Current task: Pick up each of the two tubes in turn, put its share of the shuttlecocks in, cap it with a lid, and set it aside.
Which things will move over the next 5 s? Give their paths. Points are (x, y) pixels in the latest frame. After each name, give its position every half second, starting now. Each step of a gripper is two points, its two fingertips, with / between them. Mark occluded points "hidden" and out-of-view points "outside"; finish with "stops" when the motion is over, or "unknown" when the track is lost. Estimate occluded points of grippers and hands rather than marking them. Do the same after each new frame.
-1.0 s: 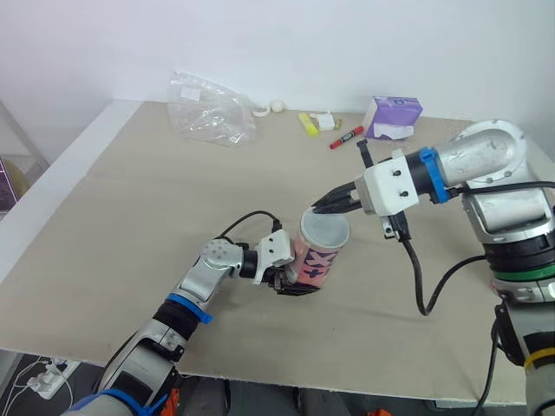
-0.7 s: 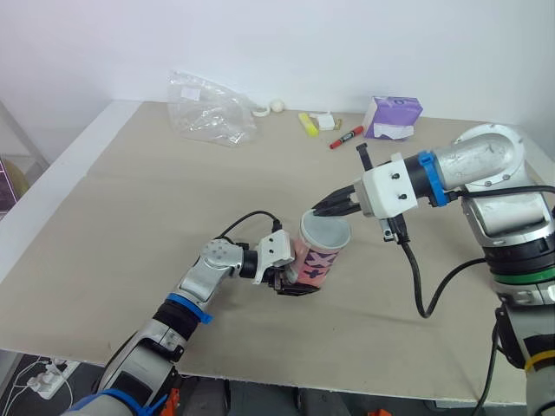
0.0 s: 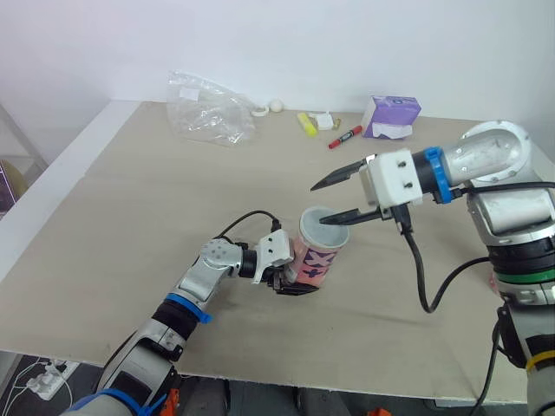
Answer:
pink patterned shuttlecock tube: (315, 252) (314, 252) (313, 252) (314, 252) (314, 251) (306, 244) (299, 244) (293, 248) (291, 247) (287, 244) (301, 238)
white round tube lid: (324, 228) (324, 228) (323, 228) (325, 229) (324, 228) (312, 221) (304, 222) (298, 225) (295, 225) (290, 224) (306, 218)
left gripper: (319, 289)/(311, 250) (318, 288)/(311, 250) (318, 288)/(310, 250) (318, 288)/(311, 250) (317, 288)/(310, 250) (302, 284)/(302, 244) (286, 296)/(284, 253) (271, 311)/(265, 266) stops
right gripper: (319, 221)/(310, 190) (309, 215)/(308, 204) (309, 224)/(309, 218) (315, 228)/(314, 224) (373, 207)/(374, 203) (353, 269)/(360, 248) (318, 287)/(328, 257) (284, 289)/(297, 254) (273, 284)/(292, 250) (261, 276)/(287, 245) (275, 266)/(301, 243)

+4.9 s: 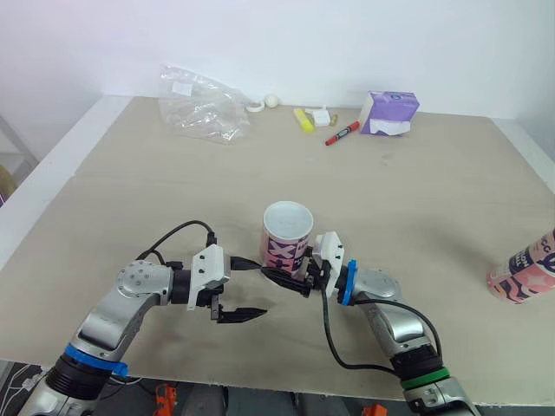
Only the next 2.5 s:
pink patterned shuttlecock tube: (285, 240) (365, 231) (444, 223) (476, 224) stops
white round tube lid: (288, 220) (378, 208) (469, 196) (505, 198) stops
left gripper: (268, 310)/(263, 266) (274, 305)/(268, 261) (280, 300)/(274, 257) stops
right gripper: (260, 270)/(284, 244) (334, 252)/(365, 235) (408, 234)/(446, 226) (434, 231)/(476, 228) (434, 245)/(479, 246) (439, 261)/(483, 267)

